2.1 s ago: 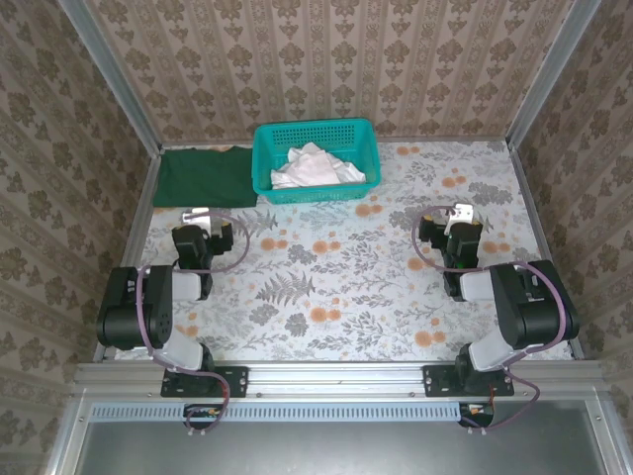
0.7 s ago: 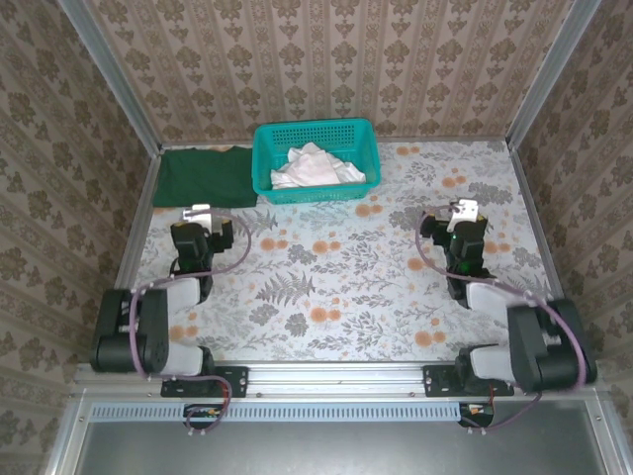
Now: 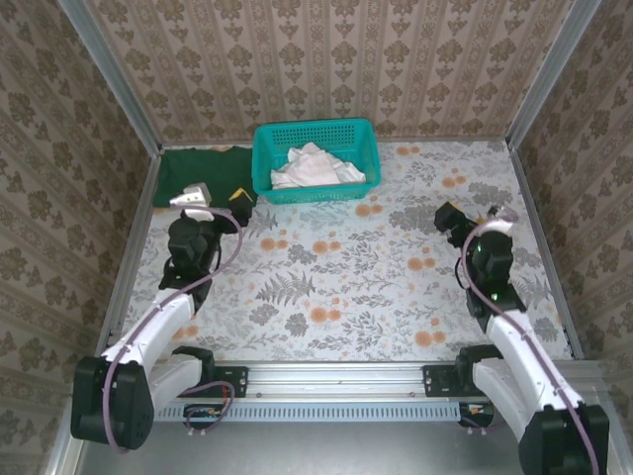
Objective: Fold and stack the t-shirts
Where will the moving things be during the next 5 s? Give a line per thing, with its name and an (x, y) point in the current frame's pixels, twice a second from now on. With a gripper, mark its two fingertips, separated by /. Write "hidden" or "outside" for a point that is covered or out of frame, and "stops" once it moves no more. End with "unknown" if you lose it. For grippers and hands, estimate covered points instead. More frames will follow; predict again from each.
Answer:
white printed t-shirt: (316, 170) (316, 170) (316, 170) (317, 170) (309, 161) (290, 157) (257, 226) (266, 240) (271, 245) (274, 250) (274, 250)
teal plastic basket: (315, 161) (315, 161) (315, 161) (315, 162) (315, 162) (315, 162) (325, 160) (388, 158) (416, 159) (422, 162) (431, 162)
robot's left gripper: (208, 196)/(241, 191) (249, 202)/(285, 200) (288, 164)/(319, 166) (310, 175)/(316, 175) (317, 122)/(318, 122) (253, 141)/(254, 141) (243, 192)/(244, 192) (254, 207)/(254, 207) (259, 216)/(259, 216) (262, 224)/(262, 224) (261, 225)/(262, 225)
robot's right gripper: (448, 203)/(476, 219) (372, 177)/(397, 182) (376, 183)/(401, 188) (379, 184)/(404, 189) (384, 184)/(408, 191) (376, 171)/(397, 179) (374, 180)/(378, 181) (451, 184)/(455, 185) (474, 191)/(492, 200) (413, 145)/(439, 155) (344, 166)/(366, 166)

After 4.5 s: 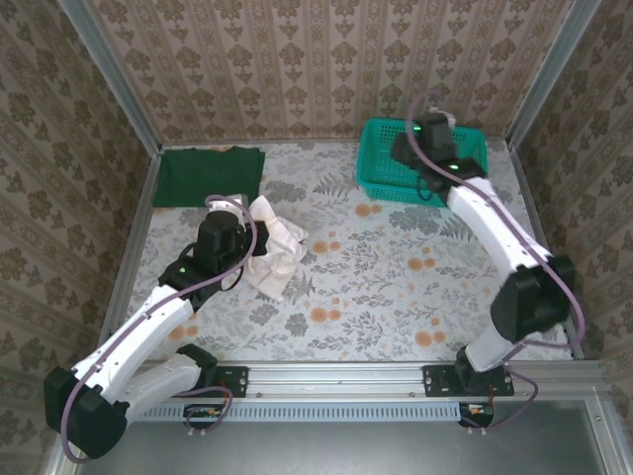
white printed t-shirt: (274, 250) (274, 250) (275, 250) (276, 251) (277, 251) (278, 251) (279, 251) (281, 250) (297, 253) (319, 257) (324, 260)
teal plastic basket: (422, 162) (431, 161) (440, 161) (452, 159) (466, 156) (480, 153) stops
robot's left gripper: (261, 225)/(262, 225) (261, 225)/(262, 225) (263, 225)/(263, 225) (266, 227)/(267, 227) (267, 226)/(268, 226) (269, 226)/(270, 226) (272, 225)/(272, 224) (293, 226)/(293, 225) (298, 220)/(306, 218) (270, 222)/(290, 218) (320, 271)/(337, 273)
robot's right gripper: (405, 144)/(431, 153) (345, 167)/(367, 166) (362, 183)/(367, 181) (416, 182)/(422, 181) (425, 179)/(429, 177) (419, 174)/(436, 169) (376, 181)/(401, 176) (317, 253)/(333, 249) (321, 249)/(321, 249) (393, 226)/(393, 227) (403, 243)/(403, 244)

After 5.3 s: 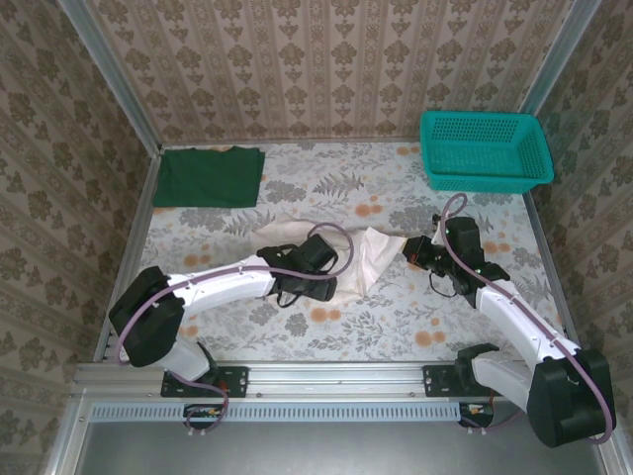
white printed t-shirt: (322, 258) (323, 258) (330, 248) (341, 213) (347, 224) (336, 259) (336, 259) (336, 259) (335, 259) (329, 254) (318, 244)
robot's left gripper: (308, 281)/(327, 287) (298, 282)/(315, 286) (316, 245)/(316, 245) (270, 170)/(270, 170) (228, 137)/(237, 134) (204, 202)/(232, 183) (256, 239)/(284, 234) (269, 243)/(297, 241) (275, 255)/(293, 257) (261, 243)/(261, 243) (195, 262)/(208, 256)
robot's right gripper: (404, 246)/(405, 247) (406, 246)/(406, 246) (414, 235)/(415, 235) (457, 166)/(457, 166) (414, 108)/(414, 108) (399, 164)/(428, 175) (413, 277)/(437, 287) (422, 299)/(440, 312) (423, 312)/(438, 327) (425, 287)/(426, 287) (427, 212)/(427, 212)

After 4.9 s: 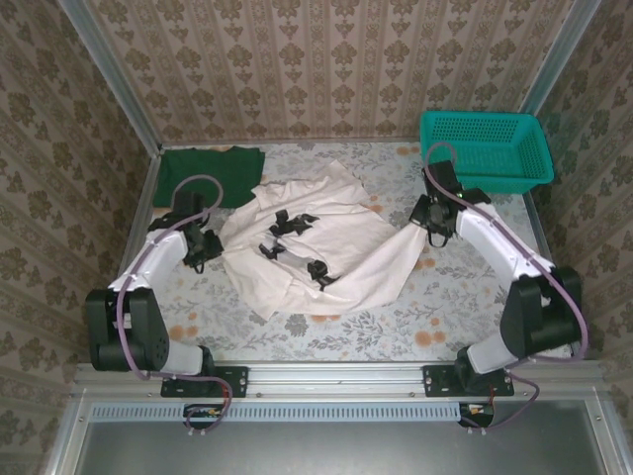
white printed t-shirt: (316, 245) (321, 240) (321, 240) (321, 240) (323, 238) (323, 237) (323, 236) (323, 228) (322, 220) (321, 213) (322, 204)
robot's left gripper: (206, 256)/(213, 253) (199, 268)/(217, 258) (239, 291)/(255, 284) (254, 298)/(255, 297) (259, 289)/(271, 285) (284, 308)/(300, 313) (290, 310)/(292, 311) (252, 247)/(252, 247) (211, 266)/(211, 266) (178, 246)/(178, 246) (182, 241)/(182, 241)
robot's right gripper: (426, 221)/(427, 221) (416, 174)/(432, 181) (413, 261)/(427, 270) (400, 281)/(401, 281) (406, 263)/(407, 264) (405, 263)/(406, 263) (405, 263)/(405, 263) (413, 206)/(414, 206) (390, 184)/(391, 184) (401, 165)/(402, 165) (378, 171)/(393, 179)

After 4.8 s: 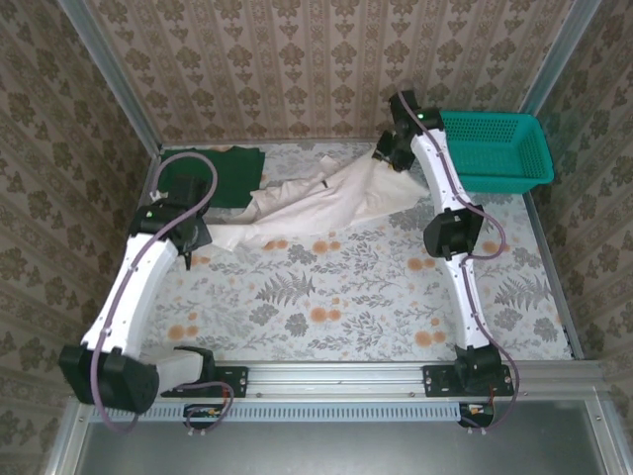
white printed t-shirt: (324, 204) (317, 205) (311, 207) (311, 207) (311, 207) (330, 196) (349, 181) (344, 160) (350, 136) (327, 161) (325, 133)
robot's left gripper: (182, 240)/(182, 240) (182, 241)/(182, 241) (187, 241)/(187, 241) (189, 241)/(190, 241) (190, 240)/(192, 239) (213, 210)/(213, 210) (232, 161)/(232, 161) (205, 74)/(205, 74) (174, 62)/(174, 62) (176, 72)/(176, 72) (167, 23)/(167, 23)
robot's right gripper: (380, 159)/(390, 165) (379, 176)/(385, 179) (364, 199)/(374, 203) (362, 202)/(370, 206) (363, 203)/(363, 203) (409, 152)/(410, 152) (496, 135)/(497, 136) (472, 103)/(473, 103) (499, 91)/(499, 92) (472, 107)/(473, 107) (467, 59)/(468, 60)

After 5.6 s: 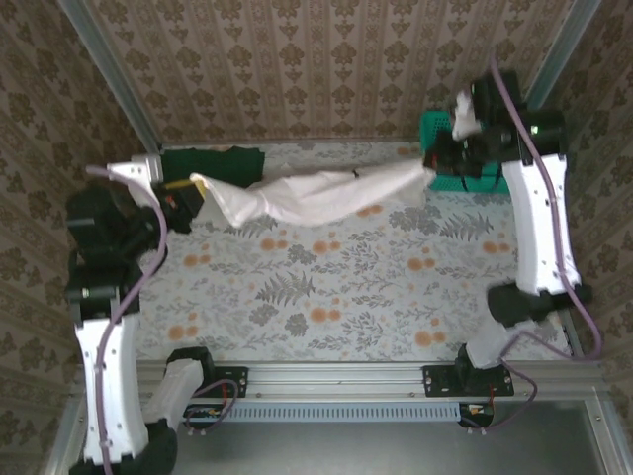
white printed t-shirt: (318, 196) (325, 258) (326, 267) (326, 267) (326, 265) (324, 258) stops
robot's left gripper: (196, 180)/(200, 180) (170, 228)/(200, 218) (245, 196)/(262, 192) (271, 184)/(284, 181) (276, 183)/(287, 180) (263, 170)/(272, 165) (245, 137)/(265, 127) (217, 219)/(234, 210) (217, 277)/(235, 268) (194, 270)/(211, 261) (213, 251)/(235, 245)
robot's right gripper: (427, 164)/(428, 164) (428, 289)/(446, 301) (441, 255)/(453, 264) (408, 224)/(420, 230) (396, 223)/(408, 227) (380, 197)/(397, 202) (397, 182)/(420, 189) (448, 260)/(462, 270) (439, 282)/(451, 292) (408, 294)/(421, 304) (413, 276)/(428, 287)

